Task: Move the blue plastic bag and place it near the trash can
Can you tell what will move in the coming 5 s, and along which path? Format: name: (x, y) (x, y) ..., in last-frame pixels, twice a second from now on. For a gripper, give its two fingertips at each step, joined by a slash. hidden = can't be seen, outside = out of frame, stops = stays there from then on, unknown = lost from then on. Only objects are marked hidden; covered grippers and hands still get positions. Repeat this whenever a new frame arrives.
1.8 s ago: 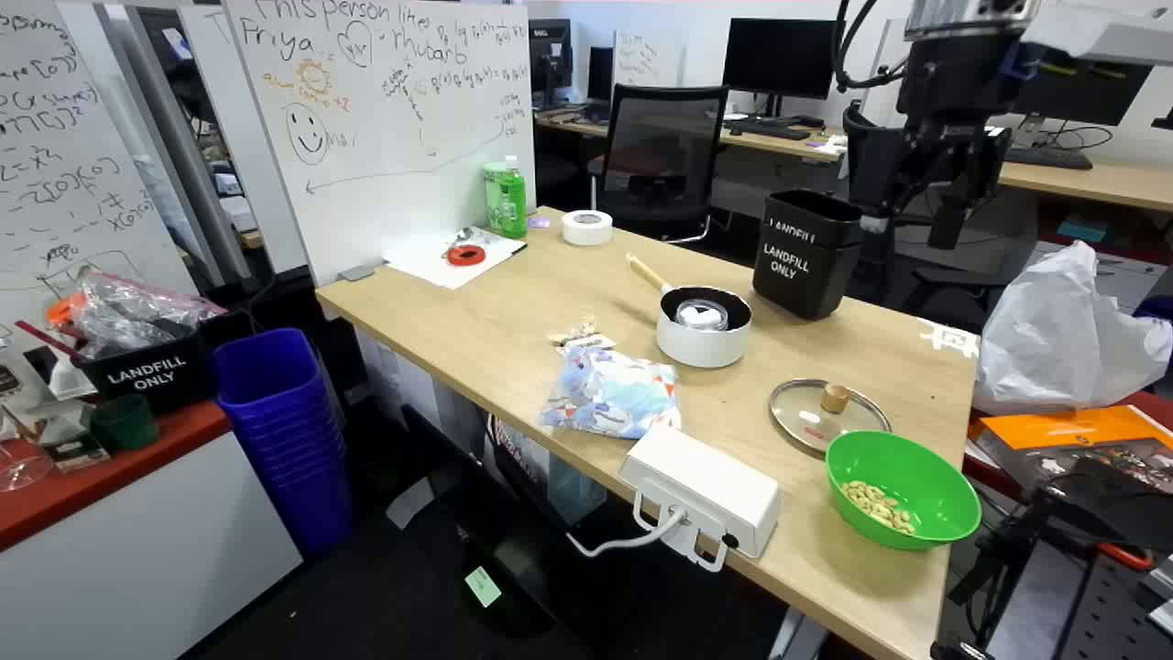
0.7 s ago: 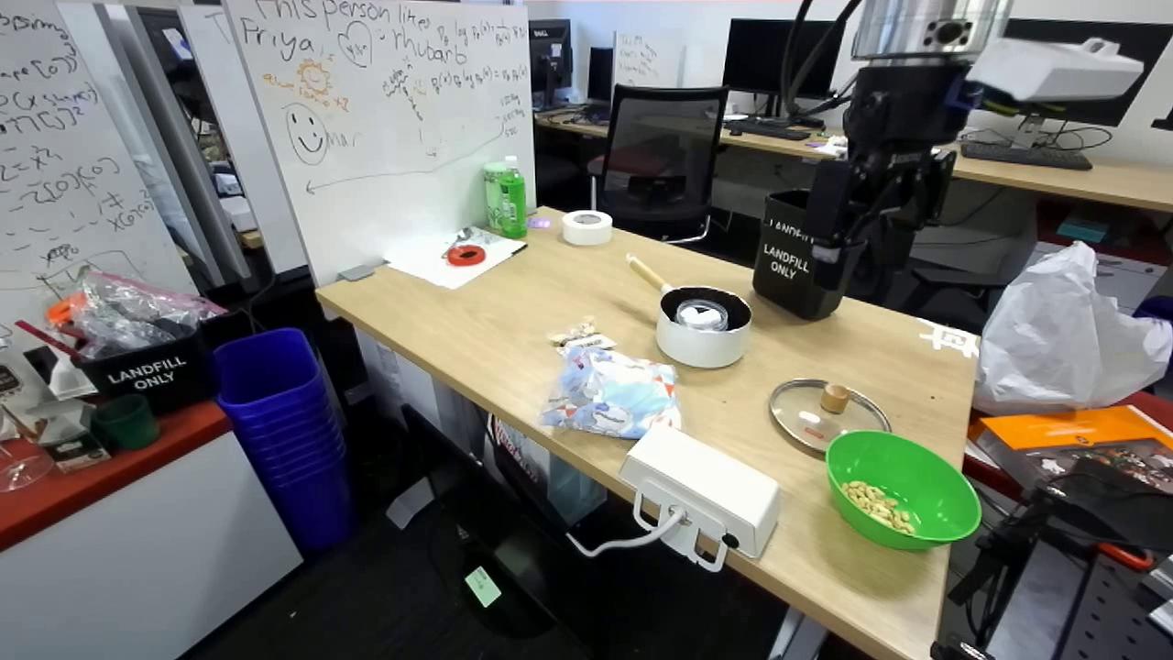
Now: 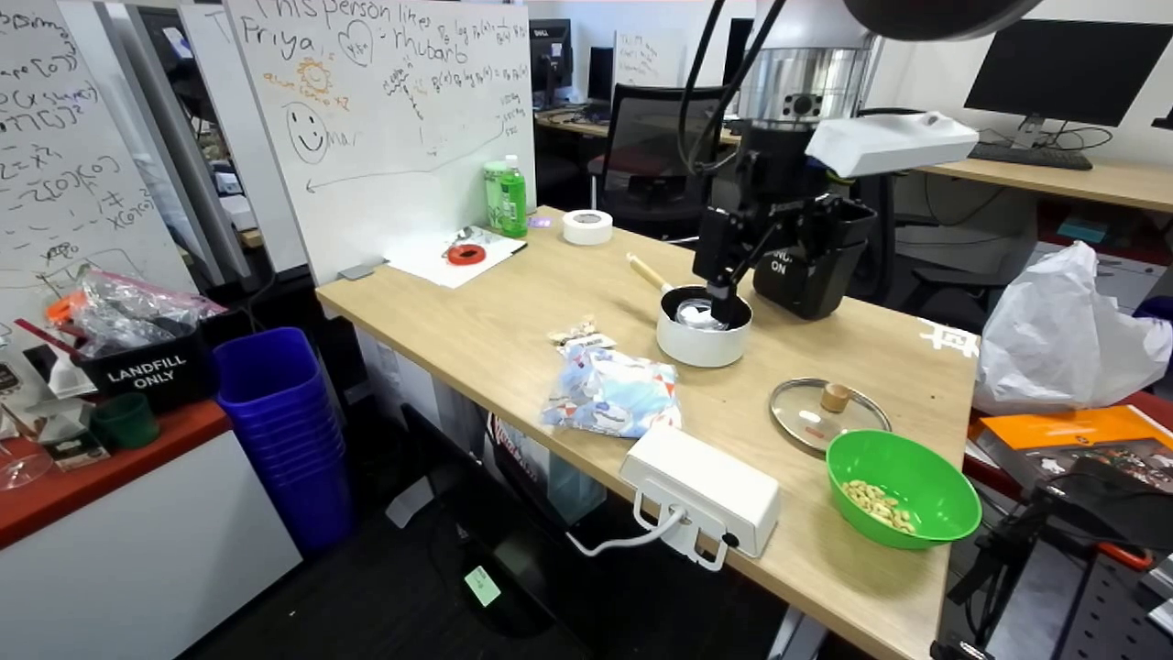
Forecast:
gripper: (784, 298)/(722, 318) (786, 296)/(723, 316) (759, 306)/(684, 313) (678, 316)/(605, 301) (666, 326)/(599, 308) (664, 326)/(597, 307) (628, 339)/(577, 309) (600, 367)/(566, 331) (595, 380)/(567, 342) (588, 380)/(567, 350) (579, 372)/(572, 363)

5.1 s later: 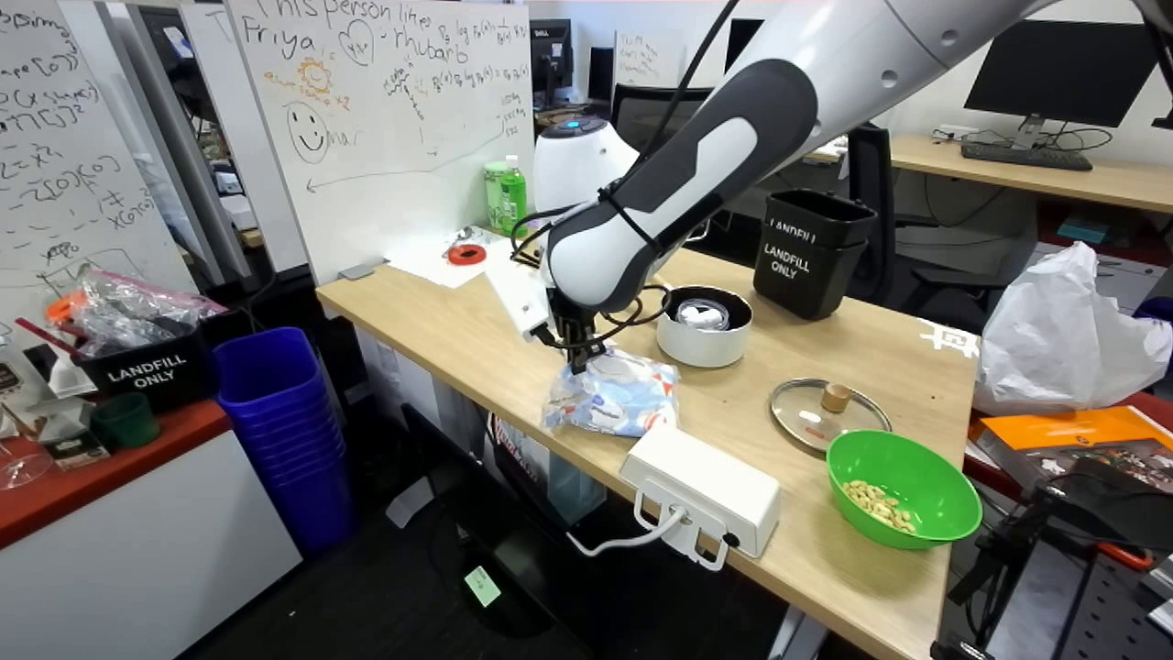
blue patterned plastic bag: (610, 392) (597, 384) (585, 376) (556, 338) (541, 287) (575, 242) (635, 227) (671, 227) (693, 226) (714, 220) (756, 228)
gripper: (577, 371)/(572, 364) (572, 365)/(572, 365) (553, 331)/(553, 330) (551, 282)/(551, 282) (544, 235)/(544, 235) (574, 178)/(574, 178) (654, 177)/(654, 176) (698, 168)/(698, 168) (699, 172)/(699, 172) (711, 168)/(711, 168) (777, 177)/(777, 177)

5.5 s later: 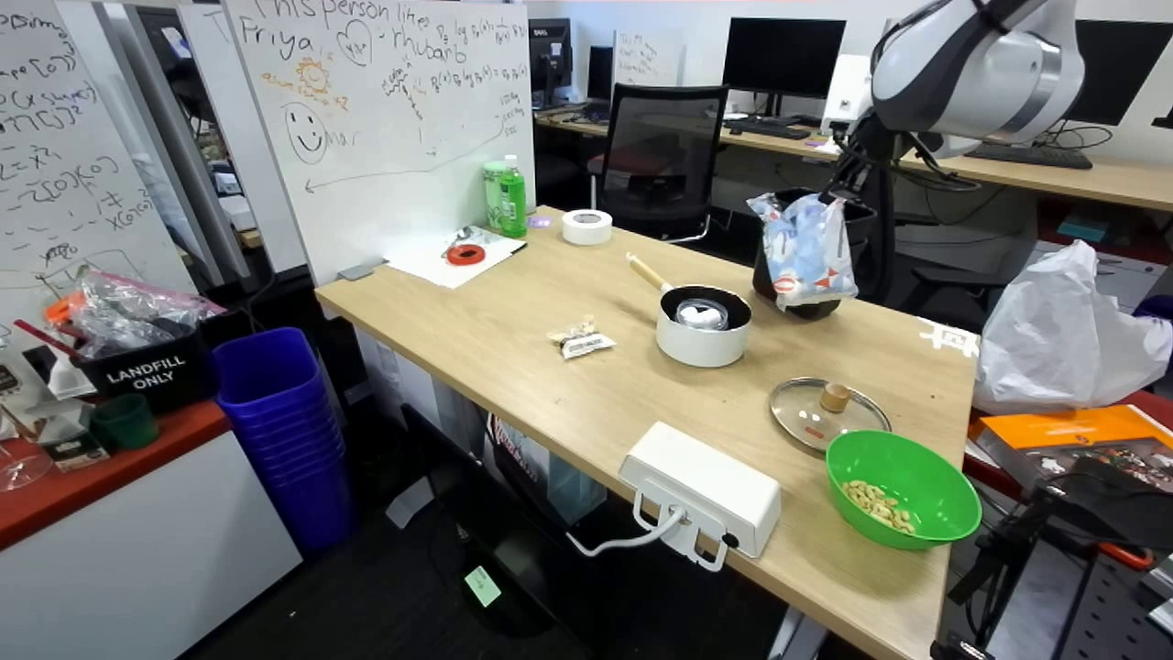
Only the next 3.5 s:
blue patterned plastic bag: (806, 249) (865, 271) (860, 273) (873, 299) (858, 339) stops
gripper: (825, 200)/(825, 200) (875, 220)/(875, 220) (874, 226)/(874, 225) (896, 253)/(896, 253) (906, 267)/(900, 256) (890, 255)/(873, 224) (869, 228)/(843, 191) (871, 230)/(844, 193)

